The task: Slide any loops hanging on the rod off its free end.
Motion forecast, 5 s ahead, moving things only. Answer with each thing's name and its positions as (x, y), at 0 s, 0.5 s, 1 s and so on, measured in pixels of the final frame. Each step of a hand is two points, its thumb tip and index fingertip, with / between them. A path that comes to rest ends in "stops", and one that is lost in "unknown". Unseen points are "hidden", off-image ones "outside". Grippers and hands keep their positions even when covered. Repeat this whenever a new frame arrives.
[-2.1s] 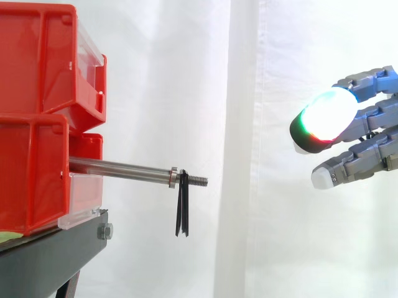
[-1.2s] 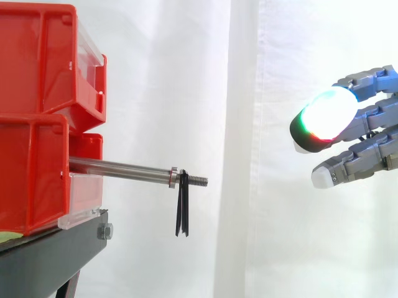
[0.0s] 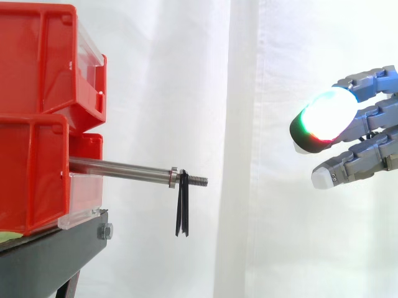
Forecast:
robot hand with glowing fingertips: (397, 62)/(311, 127) (397, 62)/(311, 127) (397, 62)/(311, 127) (397, 62)/(311, 127) (397, 62)/(311, 127) (397, 62)/(311, 127) (397, 62)/(311, 127) (397, 65)/(316, 135) (397, 67)/(318, 138) (397, 68)/(319, 141) (396, 59)/(315, 132)

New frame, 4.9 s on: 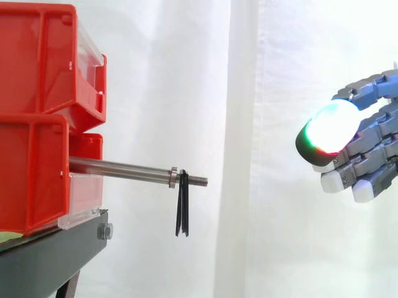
robot hand with glowing fingertips: (397, 68)/(318, 141) (389, 20)/(301, 94) (356, 18)/(275, 91) (344, 46)/(271, 119) (364, 79)/(288, 155) (382, 133)/(291, 208) (307, 188)/(218, 259) (284, 216)/(199, 279) (262, 241)/(175, 279) (246, 282)/(170, 292) (224, 266)/(169, 271)

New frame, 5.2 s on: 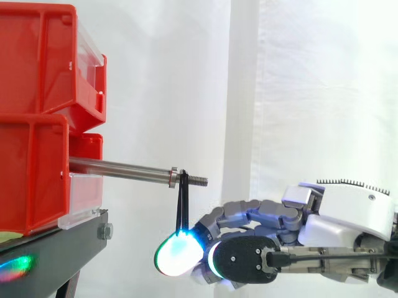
black rectangular loop: (185, 203) (185, 203) (185, 203) (185, 203) (184, 203) (185, 202) (186, 201) (189, 198) (197, 196) (218, 205) (241, 204)
black rectangular loop: (183, 203) (183, 203) (183, 203) (183, 203) (182, 203) (183, 202) (184, 201) (186, 198) (191, 196) (212, 206) (237, 205)
black rectangular loop: (180, 203) (180, 203) (180, 203) (180, 203) (180, 203) (181, 202) (182, 201) (183, 198) (187, 196) (207, 206) (234, 206)
robot hand with glowing fingertips: (216, 259)/(169, 262) (211, 257)/(164, 263) (203, 242)/(156, 253) (198, 233)/(150, 246) (189, 216)/(142, 232) (188, 216)/(152, 238) (188, 216)/(161, 243) (188, 213)/(168, 243) (192, 208)/(174, 240) (216, 220)/(200, 251) (245, 214)/(232, 248)

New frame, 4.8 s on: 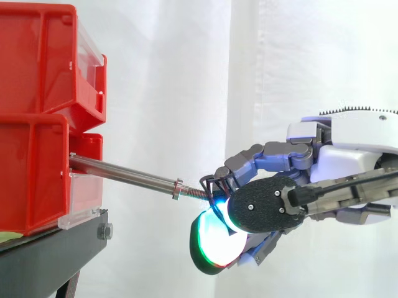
black rectangular loop: (228, 204) (261, 204) (291, 220) (290, 188) (289, 183) (295, 189) (295, 190) (295, 191) (297, 188) (298, 187) (299, 185)
black rectangular loop: (223, 206) (257, 204) (288, 222) (289, 191) (287, 186) (293, 192) (295, 193) (296, 196) (300, 195) (303, 196) (305, 198)
black rectangular loop: (220, 206) (255, 205) (286, 223) (287, 192) (285, 186) (290, 193) (293, 194) (294, 198) stops
robot hand with glowing fingertips: (231, 216)/(216, 248) (266, 210)/(256, 247) (295, 217)/(289, 257) (295, 183)/(274, 209) (284, 176)/(283, 215) (294, 180)/(283, 216) (283, 167)/(284, 215) (287, 175)/(286, 216) (287, 172)/(288, 214) (285, 170)/(288, 213) (282, 168)/(289, 213)

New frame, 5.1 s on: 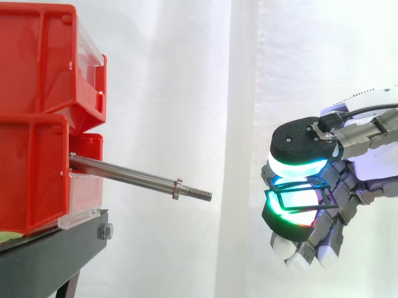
black rectangular loop: (299, 185) (299, 186) (298, 186) (298, 187) (300, 191) (320, 156) (329, 182) (317, 190) (310, 194) (314, 207) (318, 217)
black rectangular loop: (306, 198) (306, 203) (306, 207) (307, 212) (309, 214) (337, 181) (342, 205) (323, 215) (313, 219) (322, 235) (329, 248)
black rectangular loop: (297, 198) (298, 205) (298, 212) (300, 218) (302, 222) (332, 188) (337, 214) (317, 226) (309, 233) (321, 250) (330, 263)
robot hand with glowing fingertips: (281, 168)/(289, 212) (282, 169)/(289, 213) (284, 171)/(289, 213) (285, 173)/(289, 213) (287, 176)/(290, 216) (308, 141)/(312, 183) (317, 167)/(321, 205) (309, 175)/(305, 213) (307, 178)/(297, 214) (311, 193)/(301, 225) (315, 204)/(304, 234)
human hand: outside outside outside outside outside outside outside (364, 214)/(359, 202) outside outside (372, 215)/(368, 207)

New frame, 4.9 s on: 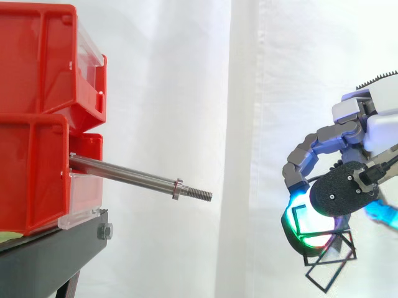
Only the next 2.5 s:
black rectangular loop: (318, 218) (316, 214) (310, 205) (313, 192) stops
robot hand with glowing fingertips: (315, 205)/(305, 235) (313, 201)/(301, 232) (309, 190)/(296, 224) (310, 176)/(298, 213) stops

